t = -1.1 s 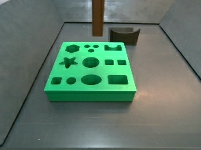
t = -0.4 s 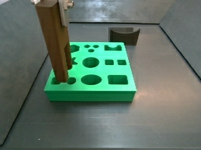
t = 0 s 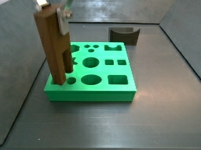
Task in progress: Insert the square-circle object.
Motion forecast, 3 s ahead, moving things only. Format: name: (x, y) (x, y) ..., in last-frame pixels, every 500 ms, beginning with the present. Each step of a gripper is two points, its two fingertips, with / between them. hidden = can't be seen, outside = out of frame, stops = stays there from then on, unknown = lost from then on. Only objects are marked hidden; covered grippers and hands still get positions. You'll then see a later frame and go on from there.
brown square-circle peg: (56, 43) (56, 49) (57, 51) (58, 52) (58, 52) (59, 58) (60, 64)
gripper: (65, 32)/(48, 28) (64, 43)/(52, 36) (60, 46)/(55, 36) (56, 46)/(58, 36) (54, 46)/(60, 36) (53, 54)/(59, 45) (55, 64)/(60, 54)

